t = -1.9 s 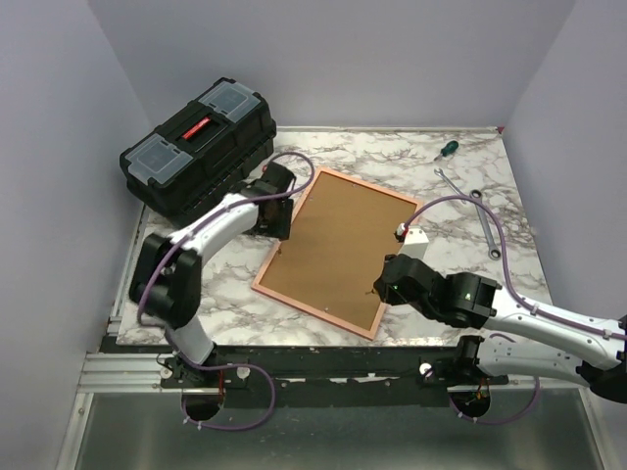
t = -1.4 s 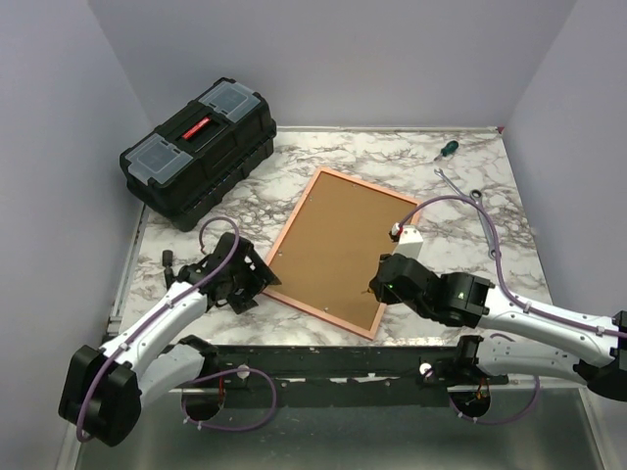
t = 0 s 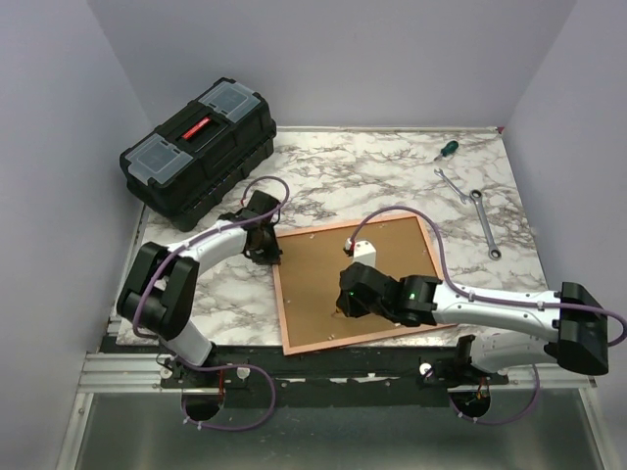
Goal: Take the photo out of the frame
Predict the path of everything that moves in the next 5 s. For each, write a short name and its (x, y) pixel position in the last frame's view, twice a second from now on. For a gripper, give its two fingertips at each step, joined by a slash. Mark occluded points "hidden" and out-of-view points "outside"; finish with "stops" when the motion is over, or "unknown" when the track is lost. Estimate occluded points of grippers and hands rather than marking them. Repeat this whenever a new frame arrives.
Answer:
yellow-handled screwdriver: (348, 305) (320, 303) hidden hidden hidden hidden hidden (505, 240) (490, 259) (500, 263) (497, 266)
robot's left gripper: (275, 261)/(277, 260) (261, 250)/(284, 242) (265, 301)/(279, 295) (273, 309)/(280, 305) (274, 308)/(280, 305) (268, 306)/(285, 299) (279, 293)/(297, 289) (284, 289)/(300, 287) (287, 285)/(302, 286) stops
robot's right gripper: (340, 302)/(344, 300) (313, 299)/(318, 297) (296, 290)/(301, 288) (287, 284)/(292, 282) (289, 278)/(294, 276) (307, 259)/(313, 257) (446, 219)/(451, 221) (503, 232)/(506, 236) (493, 256)/(494, 260) (503, 260)/(504, 265) (503, 262)/(504, 273)

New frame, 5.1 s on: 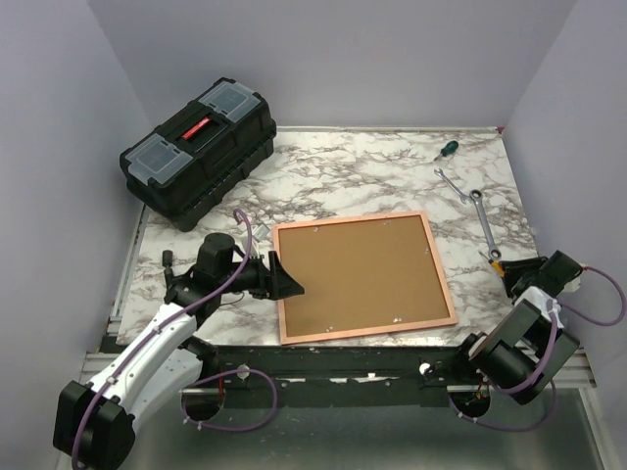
red picture frame: (359, 273) (359, 273) (359, 273) (359, 273) (359, 273) (359, 273) (359, 273) (359, 273) (350, 270) (332, 264) (313, 257)
brown backing board: (359, 273) (359, 273) (359, 273) (359, 273) (359, 273) (359, 273) (359, 273) (359, 273) (350, 270) (332, 264) (313, 257)
robot's left gripper: (290, 286)/(304, 289) (290, 287)/(304, 289) (290, 287)/(304, 289) (291, 287)/(306, 290) (300, 294)/(314, 299) (346, 306)/(360, 333) (364, 319)/(370, 340) (371, 326)/(374, 337) (374, 329)/(374, 331) (351, 304)/(352, 305) (351, 293)/(352, 294)
robot's right gripper: (502, 264)/(504, 277) (502, 261)/(507, 283) (505, 259)/(512, 291) (524, 241)/(537, 274) (414, 243)/(442, 254) (418, 240)/(443, 252) (449, 197)/(472, 213) (441, 212)/(465, 227) (429, 218)/(459, 235) (433, 223)/(462, 244) (392, 264)/(410, 283)

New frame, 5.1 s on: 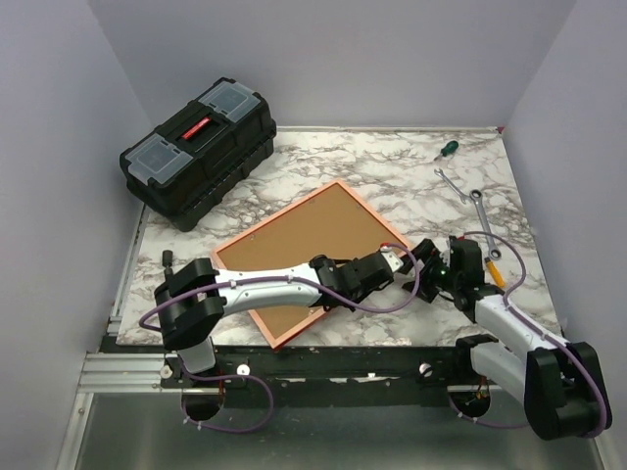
red picture frame: (310, 256) (310, 256) (313, 251) (317, 249) (319, 245) (316, 237) (293, 217) (268, 202) (288, 210) (307, 234) (307, 246)
brown backing board: (310, 256) (310, 256) (313, 251) (317, 249) (319, 245) (316, 237) (312, 230) hidden hidden hidden hidden
landscape photo: hidden hidden hidden hidden hidden hidden hidden (268, 204) (288, 211) (306, 235) (307, 247)
robot's left gripper: (351, 292)/(352, 293) (353, 291)/(354, 293) (341, 267)/(366, 296) (323, 261)/(343, 288) (334, 268)/(337, 274) (332, 251)/(336, 258) (298, 216)/(304, 222) (266, 192)/(274, 195) (290, 185)/(297, 187) (291, 217)/(296, 216) (269, 240)/(274, 238)
robot's right gripper: (388, 265)/(403, 285) (376, 258)/(381, 268) (381, 243)/(384, 250) (384, 245)/(387, 252) (386, 240)/(389, 246) (401, 193)/(421, 210) (424, 186)/(449, 203) (422, 194)/(447, 210) (419, 199)/(444, 215) (420, 200)/(445, 217) (397, 229)/(421, 243)

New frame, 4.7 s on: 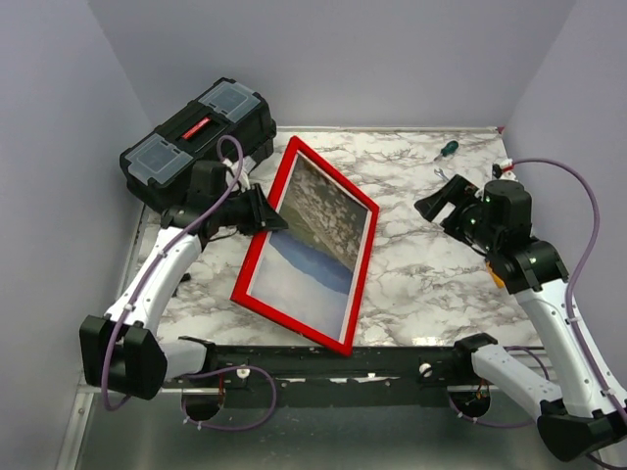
red picture frame: (311, 244) (306, 246) (301, 249) (299, 259) (299, 262) (299, 262) (300, 262) (297, 258) (294, 254) (294, 257) (297, 259)
landscape photo: (310, 245) (305, 248) (301, 251) (300, 260) (300, 263) stops
robot's left gripper: (282, 225)/(287, 223) (266, 244)/(270, 241) (255, 246)/(260, 243) (230, 256)/(255, 243) (216, 240)/(247, 231) (237, 252)/(268, 248) (236, 252)/(267, 249) (236, 254)/(267, 251) (221, 253)/(254, 246) (230, 278)/(251, 266) (231, 273)/(236, 270)
robot's right gripper: (418, 203)/(444, 219) (383, 246)/(407, 258) (356, 267)/(381, 271) (353, 265)/(380, 268) (354, 259)/(377, 261) (353, 265)/(366, 265) (353, 262)/(371, 261) (356, 261)/(363, 260) (348, 246)/(355, 245) (349, 247)/(355, 247) (349, 245)/(349, 245)

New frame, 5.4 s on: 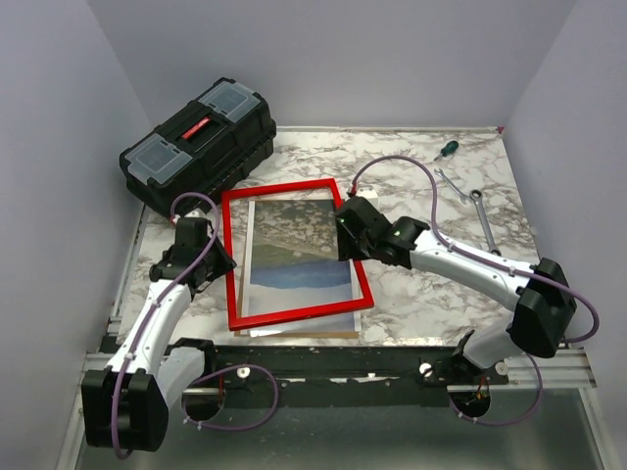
red picture frame: (293, 251) (295, 250) (307, 245) (338, 239) (366, 235) (371, 233) (373, 232) (374, 232) (387, 232) (404, 232) (411, 230)
robot's left gripper: (227, 265)/(233, 262) (229, 261)/(235, 258) (236, 260)/(237, 260) (284, 239)/(284, 239) (372, 248)/(372, 248) (298, 241)/(313, 240) (265, 289)/(281, 284) (265, 290)/(277, 285) (263, 291)/(275, 285) stops
robot's right gripper: (340, 251)/(361, 248) (351, 250)/(372, 247) (355, 253)/(361, 252) (402, 249)/(409, 249) (430, 244)/(437, 244) (398, 217)/(425, 220) (298, 243)/(325, 247) (308, 252)/(320, 253) (325, 257)/(332, 257) (353, 267)/(360, 267) (358, 263)/(365, 262)

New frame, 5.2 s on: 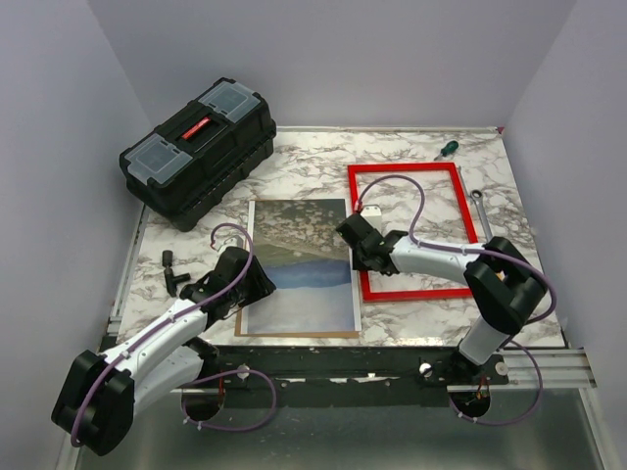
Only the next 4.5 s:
robot's left gripper: (260, 291)/(273, 285) (259, 291)/(273, 285) (261, 282)/(284, 277) (306, 297)/(324, 301) (314, 298)/(332, 302) (314, 304)/(332, 308) (312, 307)/(332, 310) (311, 308)/(331, 311) (312, 307)/(331, 313) (321, 300)/(340, 317)
robot's right gripper: (360, 261)/(366, 261) (362, 256)/(369, 255) (348, 253)/(373, 253) (365, 316)/(381, 321) (358, 314)/(368, 320) (359, 312)/(367, 319) (360, 312)/(370, 318) (355, 316)/(361, 321) (356, 316)/(356, 316) (354, 314)/(354, 314)

